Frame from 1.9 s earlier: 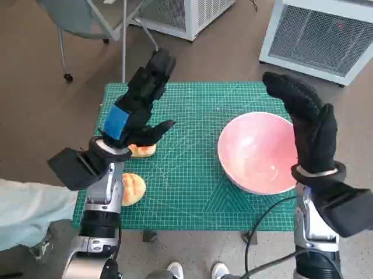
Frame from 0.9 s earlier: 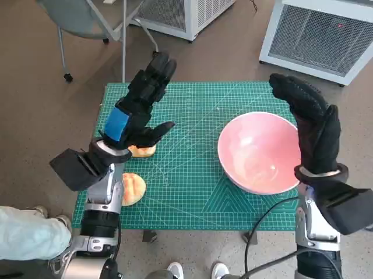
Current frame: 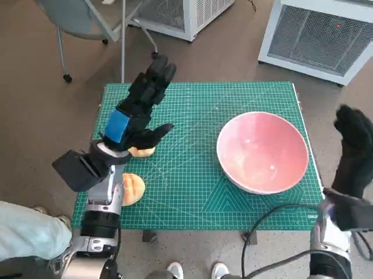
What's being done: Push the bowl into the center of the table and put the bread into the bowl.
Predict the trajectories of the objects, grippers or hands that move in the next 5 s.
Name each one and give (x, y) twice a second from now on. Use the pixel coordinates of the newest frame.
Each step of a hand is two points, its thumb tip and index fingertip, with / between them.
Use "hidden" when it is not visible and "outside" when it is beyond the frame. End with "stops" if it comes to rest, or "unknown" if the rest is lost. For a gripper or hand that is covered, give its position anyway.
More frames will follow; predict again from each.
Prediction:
pink bowl: (263, 153) (263, 153) (258, 151) (245, 145) (233, 142) (221, 140) (215, 139) (212, 139) stops
hand on the left: (172, 126)/(173, 66) (172, 125)/(172, 66) (169, 126)/(168, 67) (165, 128)/(163, 70) (159, 130)/(157, 73) (157, 131)/(152, 74) (156, 133)/(149, 75) (155, 134)/(148, 77) (156, 132)/(149, 73) (160, 128)/(153, 65) (163, 123)/(157, 58)
hand on the right: (372, 137)/(342, 108) (356, 143)/(332, 121) (338, 143)/(318, 127) (318, 133)/(299, 121) (307, 125)/(287, 114) (296, 118)/(276, 108) (289, 112)/(270, 103) (287, 108)/(268, 99) (301, 107)/(269, 92) (327, 110)/(272, 84) (353, 112)/(275, 76)

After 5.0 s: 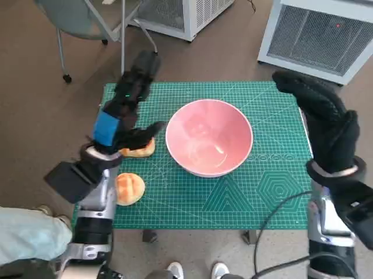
oblong bread loaf: (135, 144) (135, 144) (135, 144) (135, 144) (135, 144) (135, 144) (135, 144) (135, 144) (135, 144) (135, 138) (135, 124)
hand on the left: (163, 123)/(157, 58) (168, 123)/(166, 54) (168, 124)/(167, 53) (148, 132)/(145, 61) (137, 135)/(128, 59) (140, 148)/(145, 95) (143, 152)/(151, 107) (146, 156)/(154, 117) (144, 159)/(152, 125) (142, 152)/(152, 122) (143, 137)/(153, 110)
hand on the right: (353, 112)/(275, 76) (359, 116)/(280, 78) (352, 115)/(277, 79) (339, 102)/(268, 72) (326, 92)/(259, 66) (325, 89)/(258, 60) (313, 88)/(249, 65) (311, 88)/(247, 66) (313, 88)/(247, 66) (314, 89)/(247, 67) (315, 90)/(247, 68)

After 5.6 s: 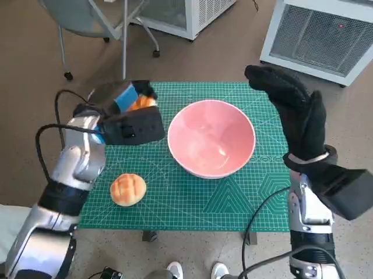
oblong bread loaf: (135, 106) (153, 90) (203, 121) (209, 135) (210, 137) (213, 146) (211, 151) (216, 148) stops
hand on the left: (143, 120)/(156, 96) (157, 109)/(177, 70) (198, 137)/(228, 109) (205, 149)/(233, 127) (205, 150)/(234, 123) (194, 148)/(229, 106) (159, 155)/(196, 97) (106, 183)/(142, 125) (92, 207)/(131, 151) (100, 216)/(136, 165) (121, 213)/(151, 166)
hand on the right: (317, 92)/(247, 70) (320, 94)/(251, 71) (316, 96)/(249, 76) (320, 96)/(253, 74) (319, 96)/(253, 75) (317, 96)/(251, 76) (316, 96)/(250, 76) (315, 99)/(250, 78) (312, 99)/(248, 80) (307, 98)/(244, 81) (305, 97)/(241, 80)

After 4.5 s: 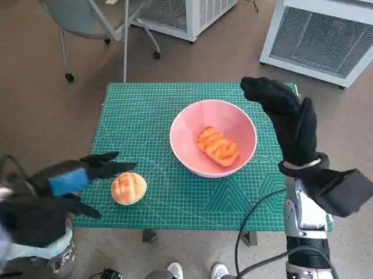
round bread bun: (128, 189) (128, 189) (128, 189) (123, 188) (119, 179) (123, 152) (149, 112) (200, 102) (219, 111) (217, 120) (209, 126)
hand on the left: (100, 216)/(136, 165) (121, 213)/(151, 166) (128, 211)/(156, 171) (121, 205)/(146, 181) (117, 193)/(139, 176) (124, 167)/(143, 146) (153, 130)/(172, 106) (199, 118)/(222, 99) (217, 126)/(241, 112) (213, 135)/(237, 123) (206, 137)/(236, 110)
hand on the right: (307, 98)/(244, 81) (305, 97)/(241, 80) (306, 97)/(241, 81) (308, 97)/(243, 81) (308, 97)/(243, 81) (309, 97)/(244, 81) (309, 96)/(244, 81) (310, 96)/(245, 81) (314, 96)/(250, 80) (321, 98)/(255, 80) (330, 99)/(263, 78)

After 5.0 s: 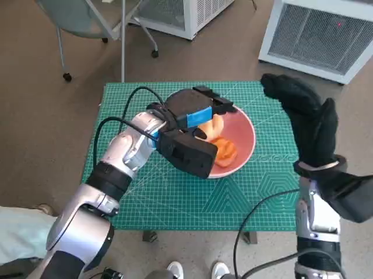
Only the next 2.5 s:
hand on the left: (206, 137)/(236, 110) (200, 144)/(233, 103) (198, 132)/(214, 75) (197, 120)/(195, 46) (192, 117)/(185, 47) (189, 116)/(179, 48)
hand on the right: (330, 99)/(263, 78) (331, 101)/(265, 78) (330, 98)/(263, 75) (328, 95)/(262, 72) (324, 92)/(257, 69) (321, 90)/(254, 67)

